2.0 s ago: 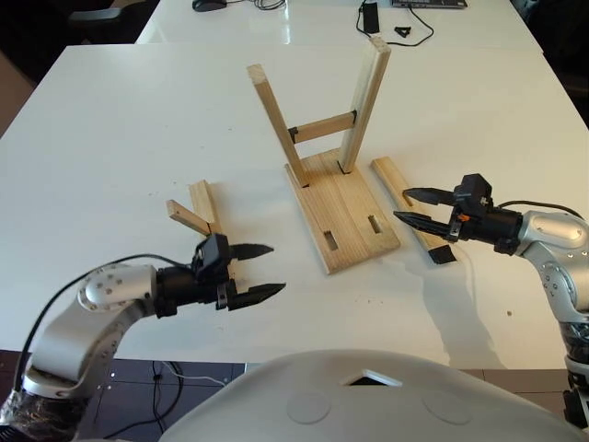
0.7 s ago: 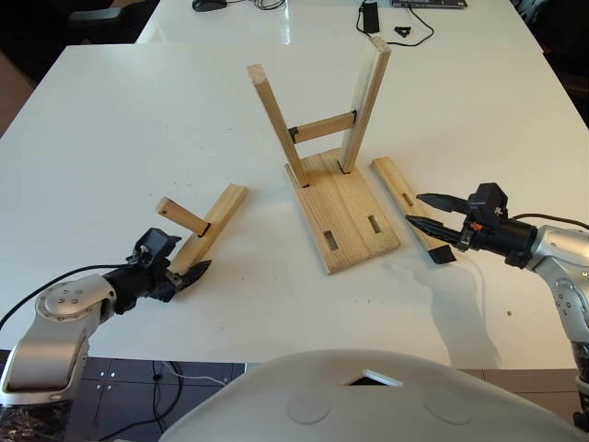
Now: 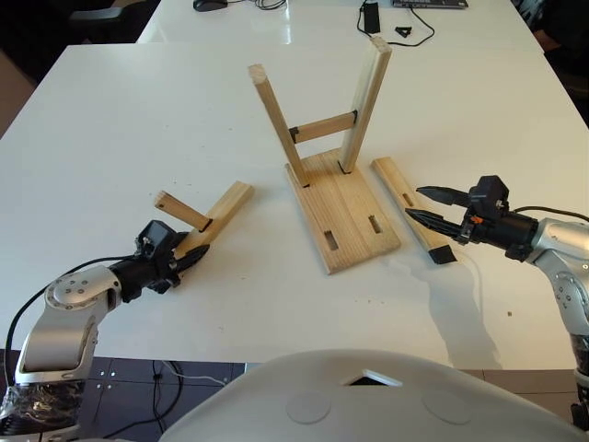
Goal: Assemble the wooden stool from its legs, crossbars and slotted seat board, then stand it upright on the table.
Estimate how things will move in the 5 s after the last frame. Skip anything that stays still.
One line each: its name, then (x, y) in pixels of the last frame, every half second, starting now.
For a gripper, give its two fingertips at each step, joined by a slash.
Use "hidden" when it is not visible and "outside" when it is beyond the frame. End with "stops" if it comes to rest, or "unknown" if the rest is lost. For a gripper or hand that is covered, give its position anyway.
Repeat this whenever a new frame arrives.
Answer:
wooden leg with crossbar: (200, 225) (179, 41) (336, 64) (368, 79) (378, 83) (410, 57) (433, 108) (431, 174) (420, 184) (398, 203) (401, 202)
left gripper: (190, 233)/(210, 245) (201, 68)/(229, 111) (315, 110)/(339, 159) (329, 127)/(352, 172) (335, 125)/(354, 169) (332, 168)/(346, 210) (283, 209)/(297, 245) (248, 217)/(263, 248) (248, 214)/(264, 244) (255, 211)/(269, 243) (254, 213)/(268, 244)
right gripper: (416, 190)/(405, 210) (426, 99)/(426, 146) (373, 99)/(382, 168) (351, 92)/(357, 165) (352, 97)/(347, 152) (384, 71)/(374, 107) (411, 117)/(403, 141) (409, 177)/(404, 201) (388, 187)/(386, 215) (368, 204)/(372, 233) (371, 203)/(375, 232)

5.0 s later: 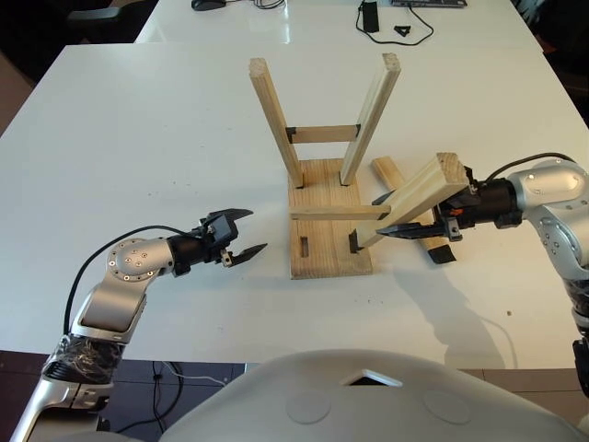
wooden stool seat with two legs: (328, 177) (330, 178) (331, 179) (318, 171) (316, 172) (323, 180) (330, 188) (334, 190) (334, 191) (332, 188) (332, 184)
wooden leg with crossbar: (401, 202) (399, 210) (392, 212) (379, 195) (376, 202) (379, 225) (391, 242) (416, 235) (417, 234) (407, 231) (400, 229)
left gripper: (254, 213)/(268, 244) (257, 214)/(271, 245) (258, 214)/(273, 245) (263, 218)/(278, 248) (265, 223)/(280, 253) (265, 228)/(280, 259) (273, 240)/(288, 272) (286, 246)/(301, 278) (282, 239)/(297, 270) (277, 220)/(294, 248) (274, 189)/(294, 213)
right gripper: (371, 203)/(375, 232) (369, 209)/(374, 237) (367, 213)/(371, 240) (354, 198)/(361, 224) (362, 196)/(368, 224) (383, 202)/(389, 234) (413, 188)/(412, 223) (461, 87)/(467, 135) (406, 127)/(406, 181) (403, 155)/(395, 204) (425, 186)/(412, 226)

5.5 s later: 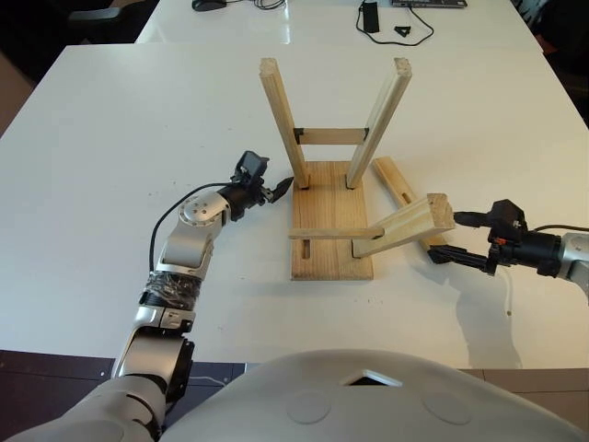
slotted wooden leg: (413, 210) (412, 206) (417, 202) (431, 171) (403, 80) (351, 64) (326, 82) (314, 77) (244, 61) (211, 172) (230, 213)
left gripper: (270, 158)/(294, 177) (255, 171)/(280, 188) (245, 192)/(272, 212) (234, 140)/(266, 166) (320, 61)/(352, 101) (354, 70)/(388, 107) (354, 105)/(388, 134) (339, 100)/(369, 127) (269, 80)/(292, 106) (224, 179)/(247, 204) (238, 213)/(261, 238)
right gripper: (447, 216)/(429, 248) (442, 213)/(421, 240) (446, 214)/(429, 235) (462, 192)/(448, 214) (448, 122)/(434, 161) (429, 114)/(418, 159) (418, 131)/(409, 176) (418, 119)/(412, 165) (455, 95)/(454, 133) (478, 110)/(475, 144) (467, 113)/(465, 146)

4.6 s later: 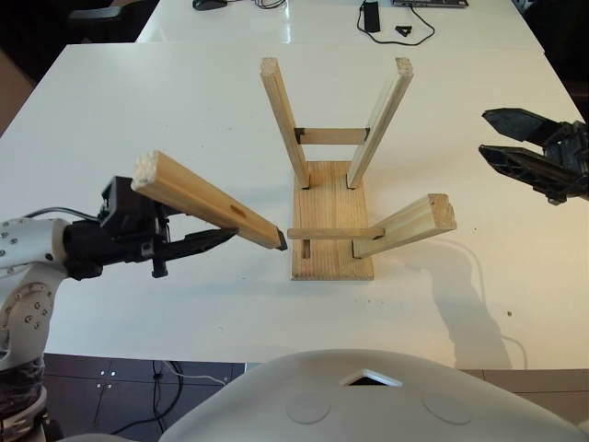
wooden stool seat with two legs: (332, 180) (332, 180) (332, 178) (331, 177) (331, 177) (330, 178) (328, 180) (335, 183) (339, 173) (339, 147) (339, 140)
wooden leg with crossbar: (394, 227) (394, 227) (391, 226) (387, 226) (386, 226) (386, 227) (385, 230) (392, 236) (398, 219) (410, 170) (407, 157)
slotted wooden leg: (206, 201) (237, 216) (244, 221) (237, 219) (236, 220) (244, 219) (252, 220) (263, 225) (278, 216) (305, 184) (309, 175)
left gripper: (216, 204)/(239, 230) (243, 215)/(266, 239) (248, 220)/(269, 242) (243, 218)/(261, 241) (243, 220)/(258, 244) (251, 221)/(265, 243) (257, 222)/(271, 243) (267, 226)/(280, 247) (282, 218)/(294, 238) (308, 186)/(318, 208) (311, 178)/(321, 199)
right gripper: (482, 115)/(479, 148) (463, 112)/(462, 146) (442, 128)/(443, 162) (437, 141)/(436, 174) (434, 148)/(432, 181) (431, 152)/(427, 185) (426, 158)/(420, 190) (421, 163)/(414, 195) (443, 116)/(429, 143) (502, 0)/(469, 14) (346, 103)/(315, 126)

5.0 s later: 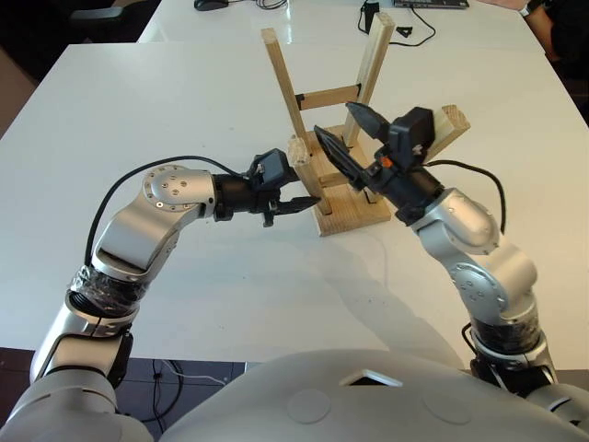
wooden stool seat with two legs: (339, 140) (337, 142) (335, 138) (334, 133) (332, 130) (323, 140) (301, 162) (290, 167) (291, 168) (295, 172) (303, 181)
wooden leg with crossbar: (407, 157) (404, 159) (400, 156) (395, 152) (393, 149) (396, 152) (400, 160) (399, 152) (400, 149) (401, 145) (404, 136)
slotted wooden leg: (309, 175) (308, 176) (305, 171) (301, 166) (300, 162) (309, 176) (321, 211) (345, 213) (352, 211) (365, 209) (398, 206)
left gripper: (311, 178)/(321, 199) (310, 179)/(320, 200) (307, 175)/(316, 196) (303, 171)/(312, 193) (301, 168)/(309, 190) (311, 181)/(320, 204) (329, 211)/(340, 239) (337, 201)/(352, 245) (269, 223)/(287, 263) (212, 178)/(239, 202) (233, 173)/(258, 204)
right gripper: (346, 103)/(315, 126) (340, 140)/(311, 159) (371, 122)/(341, 142) (403, 104)/(372, 125) (457, 93)/(422, 112) (504, 108)/(468, 121) (410, 123)/(382, 140) (417, 112)/(388, 136) (420, 175)/(401, 200) (411, 201)/(396, 227) (411, 196)/(394, 223)

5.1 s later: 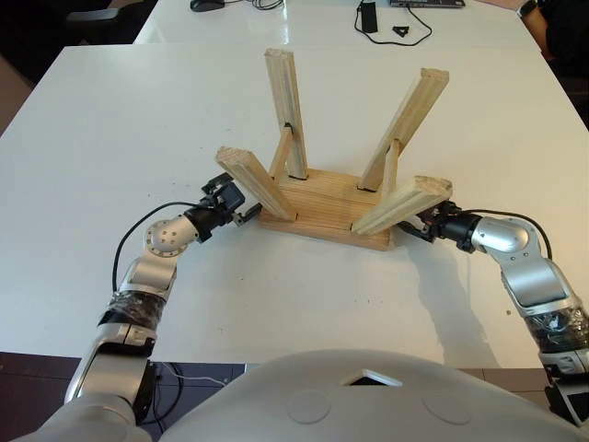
wooden stool seat with two legs: (305, 183) (305, 194) (301, 205) (290, 209) (288, 210) (284, 213) (293, 201) (298, 196) (295, 205) (291, 217) (291, 217)
wooden leg with crossbar: (405, 134) (391, 130) (388, 139) (383, 146) (380, 144) (372, 136) (375, 145) (373, 160) (364, 184) (358, 204) (358, 204)
slotted wooden leg: (404, 205) (420, 199) (420, 211) (408, 222) (406, 221) (402, 209) (408, 170) (403, 147) (385, 152) (375, 169) (375, 169)
left gripper: (237, 172)/(262, 204) (238, 198)/(265, 227) (232, 211)/(261, 243) (211, 215)/(245, 247) (210, 223)/(241, 255) (223, 238)/(252, 267) (221, 221)/(244, 255) (219, 212)/(238, 250) (220, 216)/(237, 256) (219, 227)/(237, 269) (218, 239)/(237, 276)
right gripper: (411, 195)/(394, 222) (412, 180)/(400, 212) (411, 204)/(396, 236) (406, 213)/(388, 244) (407, 214)/(390, 245) (412, 214)/(397, 243) (414, 213)/(406, 246) (419, 211)/(414, 246) (421, 212)/(415, 246) (402, 233)/(399, 268) (399, 239)/(398, 273)

